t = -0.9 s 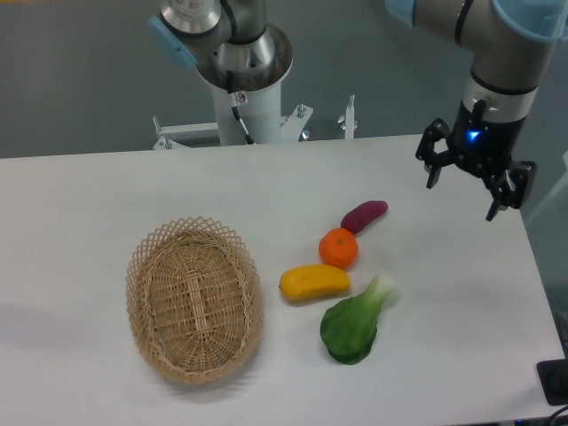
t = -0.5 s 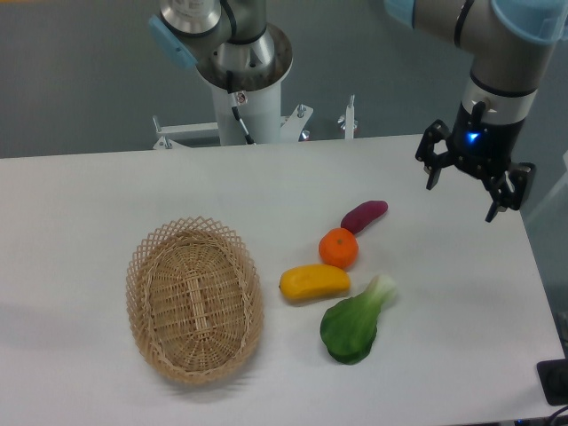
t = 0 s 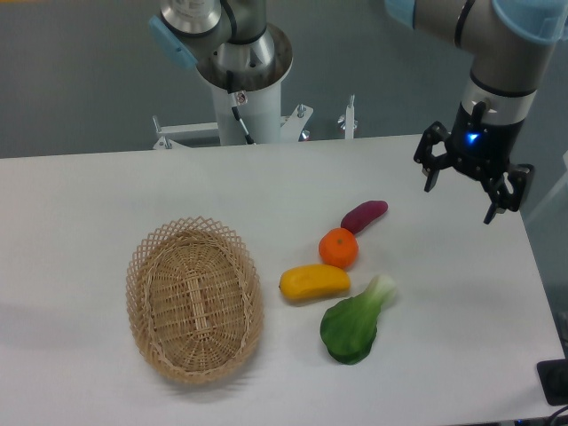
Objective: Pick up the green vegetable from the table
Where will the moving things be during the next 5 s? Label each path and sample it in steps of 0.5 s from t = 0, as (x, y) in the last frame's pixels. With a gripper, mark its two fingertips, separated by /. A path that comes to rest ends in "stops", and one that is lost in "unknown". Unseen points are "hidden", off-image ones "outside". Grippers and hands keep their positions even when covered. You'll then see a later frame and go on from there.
gripper: (486, 219)/(432, 190) (462, 244)/(412, 214) (426, 275)/(384, 243) (409, 281)/(369, 254) (400, 296)/(361, 271) (398, 297)/(359, 273) (395, 299)/(359, 277) (389, 297)/(367, 283) (389, 296)/(374, 286) (403, 301)/(384, 292) (387, 287)/(364, 280)

